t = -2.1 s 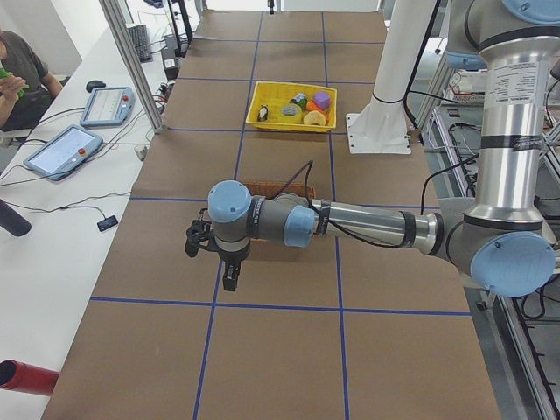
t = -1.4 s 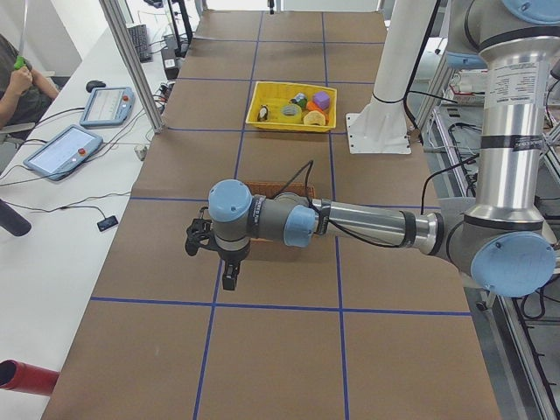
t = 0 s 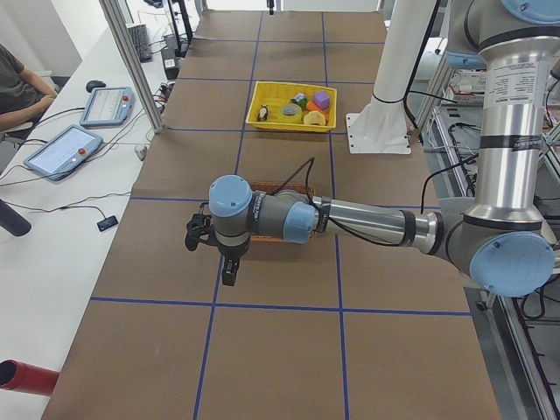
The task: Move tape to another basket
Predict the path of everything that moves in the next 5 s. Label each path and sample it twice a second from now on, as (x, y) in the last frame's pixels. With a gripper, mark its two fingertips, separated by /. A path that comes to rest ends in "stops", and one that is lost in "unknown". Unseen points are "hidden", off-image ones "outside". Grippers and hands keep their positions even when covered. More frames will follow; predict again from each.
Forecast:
robot's left gripper: (231, 281)/(239, 251) (233, 282)/(242, 252) (230, 273)/(237, 245) (227, 265)/(234, 236) (230, 258)/(236, 230) stops
robot's right gripper: (271, 18)/(267, 11) (271, 18)/(267, 12) (271, 19)/(268, 12) (271, 20)/(267, 13) (270, 31)/(265, 24) (270, 51)/(264, 45) (280, 78)/(273, 74) (288, 97)/(279, 91) (286, 106)/(277, 99) (287, 111)/(278, 104) (287, 113)/(283, 111)

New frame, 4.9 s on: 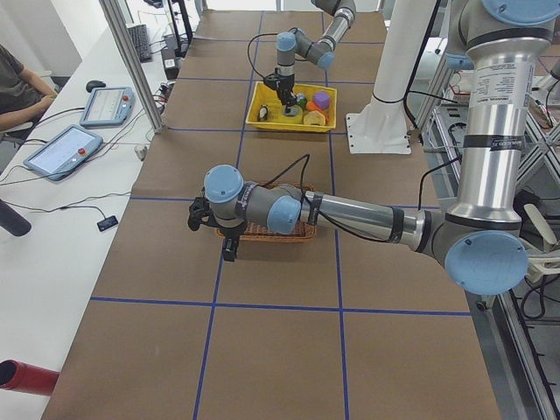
yellow tape roll: (291, 113) (287, 105) (284, 98) (281, 91) (282, 90) (283, 90) (284, 89) (290, 83) (296, 77) stops
robot's left gripper: (233, 256)/(240, 228) (235, 254)/(242, 226) (236, 239)/(242, 212) (225, 201)/(231, 175) (223, 183)/(229, 157) (231, 171)/(236, 146) (253, 134)/(248, 109) (274, 104)/(265, 81) (284, 87)/(272, 65) (292, 82)/(281, 62) (296, 80)/(285, 62)
robot's right gripper: (288, 114)/(282, 110) (282, 105)/(280, 104) (276, 94)/(276, 93) (280, 93)/(280, 94) (286, 97)/(287, 99) (286, 99)/(287, 101) (285, 98)/(286, 100) (290, 92)/(292, 96) (298, 87)/(300, 91) stops

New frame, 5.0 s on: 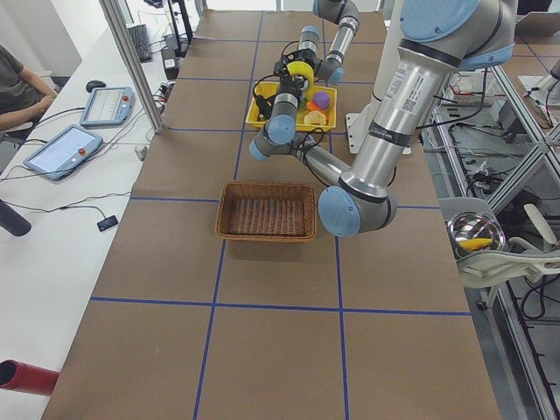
yellow tape roll: (299, 76) (300, 76) (300, 76) (300, 76) hidden hidden hidden hidden (211, 189) (229, 193) (248, 197)
robot's left gripper: (296, 80)/(285, 61) (296, 74)/(287, 61) (294, 71)/(290, 64) (294, 71)/(291, 66) (277, 85)/(275, 79) (250, 113)/(249, 107) (231, 138)/(231, 131) (225, 163)/(225, 157) (213, 179)/(216, 174) (233, 176)/(235, 170) (255, 185)/(256, 180)
robot's right gripper: (300, 87)/(301, 92) (299, 88)/(300, 93) (297, 86)/(300, 94) (291, 77)/(298, 94) (280, 69)/(283, 84) (273, 64)/(274, 74) (261, 51)/(260, 54) (260, 44)/(257, 41) (260, 42)/(257, 39) (260, 41)/(258, 37) (261, 39)/(260, 34)

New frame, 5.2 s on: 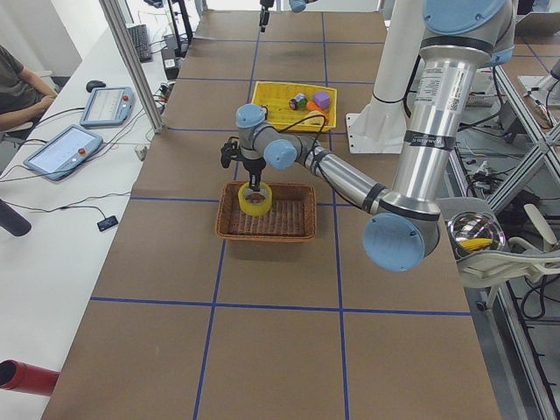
yellow tape roll: (255, 199) (255, 209) (256, 212) (256, 214) (256, 214) (256, 214) (256, 214) hidden hidden hidden hidden
robot's left gripper: (257, 190)/(257, 186) (257, 200)/(258, 196) (256, 205)/(257, 201) (257, 207)/(258, 201) (250, 202)/(253, 183) (226, 219)/(235, 198) (220, 260)/(228, 234) (215, 276)/(222, 247) (224, 280)/(229, 250) (225, 276)/(230, 246) (225, 272)/(230, 242)
robot's right gripper: (261, 35)/(260, 30) (266, 23)/(262, 16) (267, 22)/(263, 15) (267, 24)/(263, 17) (266, 24)/(262, 17) (265, 24)/(262, 17) (263, 18)/(260, 11) (264, 16)/(261, 9) (265, 17)/(262, 9) (268, 16)/(266, 9) (276, 16)/(274, 9)

